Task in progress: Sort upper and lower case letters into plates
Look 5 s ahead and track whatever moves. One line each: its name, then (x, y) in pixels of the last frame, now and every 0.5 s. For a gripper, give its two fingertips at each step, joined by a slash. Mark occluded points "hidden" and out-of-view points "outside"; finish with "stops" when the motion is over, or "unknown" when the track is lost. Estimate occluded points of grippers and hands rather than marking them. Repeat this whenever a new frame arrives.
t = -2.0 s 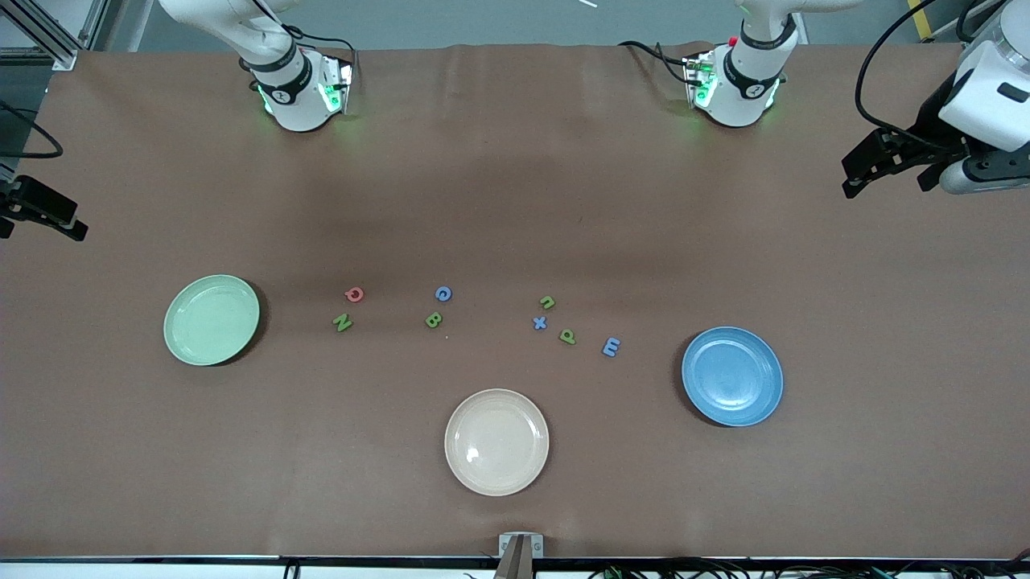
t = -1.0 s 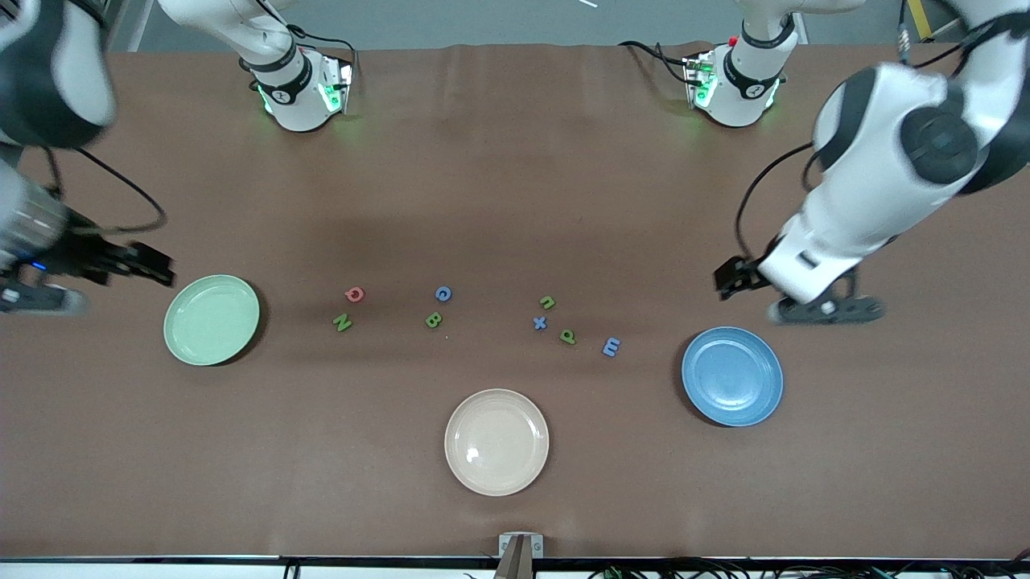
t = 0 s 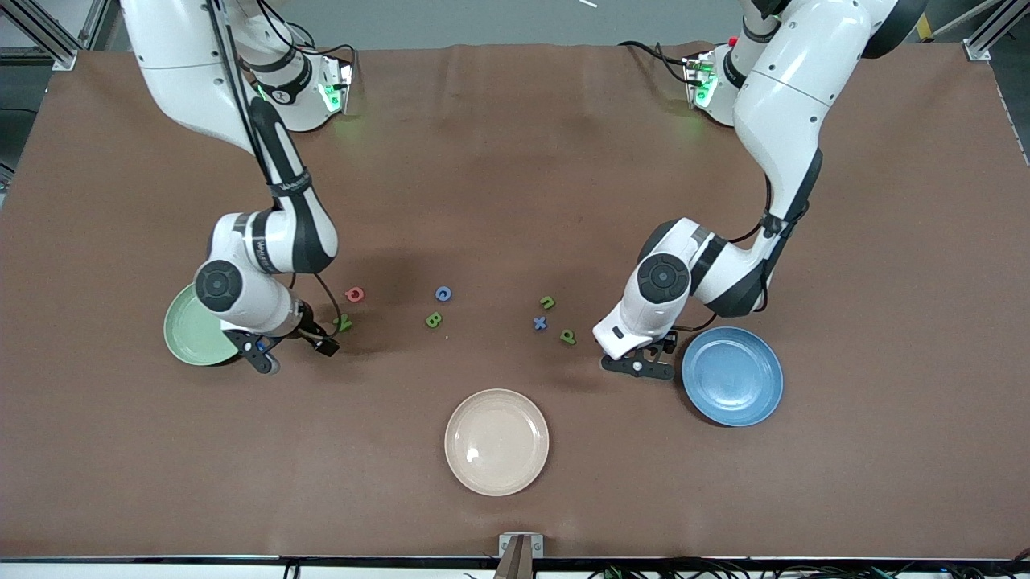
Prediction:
robot's left gripper: (610, 346)/(650, 352) (602, 340)/(636, 345) (603, 342)/(630, 346) (619, 359)/(631, 360) (716, 389)/(729, 387) (709, 383)/(742, 377) (589, 353)/(626, 331) (544, 337)/(569, 307) (558, 345)/(574, 321) (570, 348)/(577, 338) (662, 395)/(671, 386)
robot's right gripper: (306, 317)/(334, 345) (330, 316)/(351, 339) (335, 317)/(352, 336) (342, 322)/(351, 332) (328, 321)/(340, 330) (200, 326)/(215, 329) (174, 314)/(189, 315) (199, 311)/(212, 312) (197, 314)/(230, 314) (265, 314)/(306, 314) (308, 309)/(348, 310)

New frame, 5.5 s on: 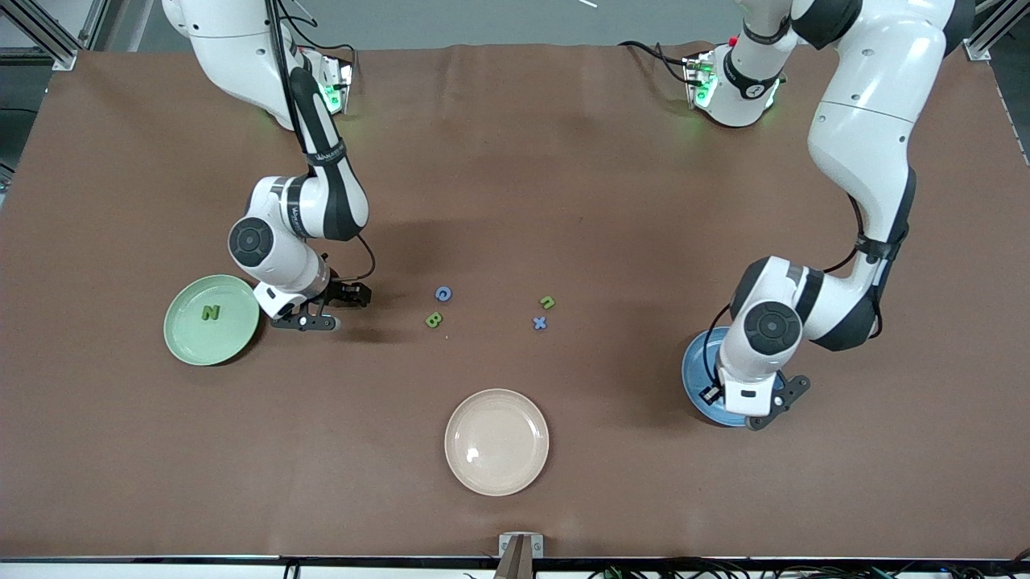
green letter u: (547, 301) (547, 301) (547, 301) hidden hidden hidden hidden hidden hidden (748, 357) (748, 357)
robot's left gripper: (717, 395)/(728, 385) (660, 387)/(690, 359) (568, 341)/(596, 317) (528, 313)/(550, 295) (532, 310)/(552, 293) (536, 309)/(549, 297) (563, 328)/(571, 320) (688, 367)/(697, 358) (738, 374)/(757, 359) (638, 358)/(672, 331) (539, 320)/(574, 301)
robot's right gripper: (329, 301)/(365, 302) (336, 296)/(365, 297) (348, 296)/(367, 297) (319, 305)/(337, 306) (229, 313)/(248, 311) (206, 308)/(224, 305) (219, 309)/(240, 305) (231, 318)/(269, 316) (334, 297)/(370, 311) (400, 290)/(430, 317) (419, 306)/(446, 330)

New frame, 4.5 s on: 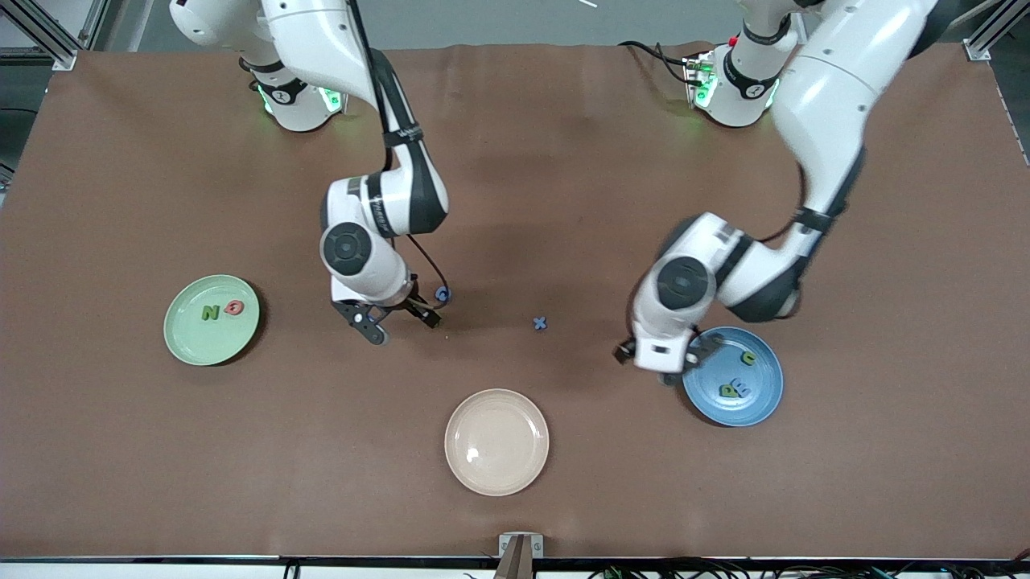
green letter B: hidden (433, 320) hidden hidden hidden hidden hidden hidden hidden (224, 344) (224, 344)
blue letter x: (539, 322) hidden hidden hidden hidden hidden hidden hidden hidden (734, 352) (734, 352)
robot's left gripper: (631, 356)/(666, 329) (537, 321)/(572, 302) (528, 318)/(556, 308) (526, 323)/(552, 315) (529, 325)/(549, 318) (545, 340)/(557, 335) (670, 364)/(682, 359) (731, 351)/(743, 346) (744, 369)/(779, 354) (815, 337)/(877, 319) (851, 251)/(926, 239)
robot's right gripper: (402, 291)/(432, 317) (419, 306)/(445, 330) (427, 311)/(447, 328) (438, 318)/(447, 326) (424, 317)/(433, 323) (281, 322)/(293, 325) (198, 333)/(210, 333) (212, 346)/(222, 345) (212, 346)/(234, 345) (254, 310)/(301, 317) (364, 285)/(407, 297)

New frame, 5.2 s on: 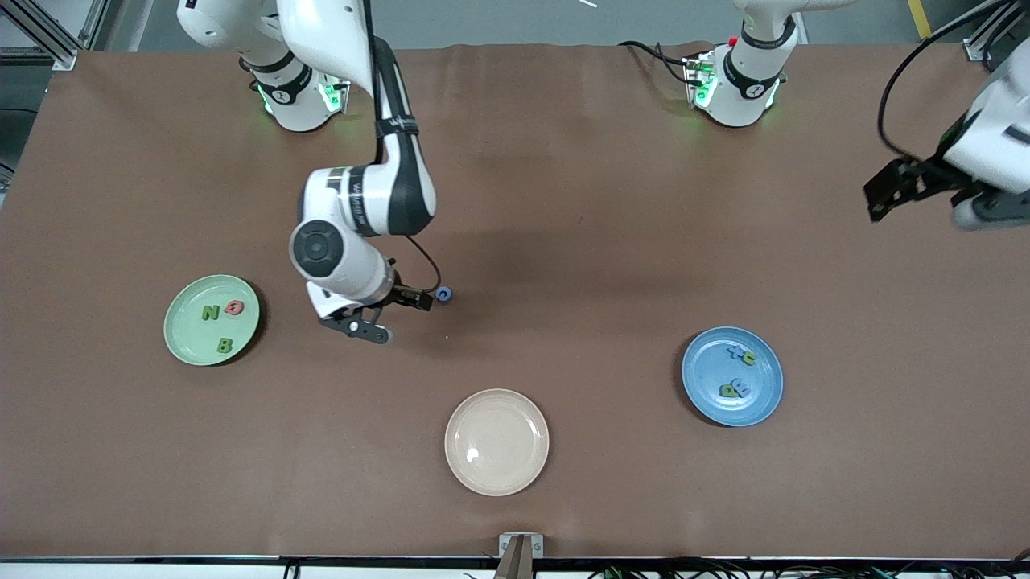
robot's left gripper: (873, 219)/(949, 211) (893, 179)/(968, 175) (891, 190)/(966, 186) (887, 192)/(962, 189) (885, 192)/(960, 189) (884, 194)/(958, 192) (880, 197)/(954, 195) (873, 197)/(946, 196) (866, 201)/(939, 200) stops
robot's right gripper: (381, 291)/(423, 303) (417, 290)/(456, 300) (429, 283)/(461, 290) (425, 286)/(456, 294) (432, 287)/(458, 293) (437, 291)/(452, 294) (410, 300)/(424, 304) (260, 303)/(277, 303) (208, 323)/(222, 321) (213, 337)/(227, 335) (193, 350)/(230, 343)

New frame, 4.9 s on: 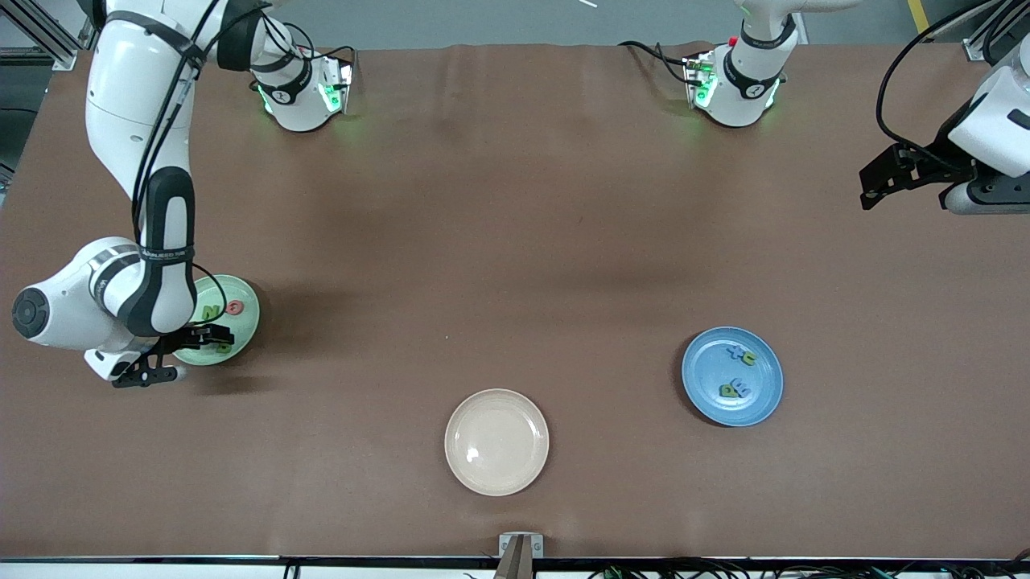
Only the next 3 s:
robot's right gripper: (201, 345)/(232, 340) (184, 354)/(227, 344) (192, 353)/(237, 345) (184, 317)/(235, 313) (132, 271)/(191, 264) (74, 239)/(141, 237) (35, 235)/(103, 238)

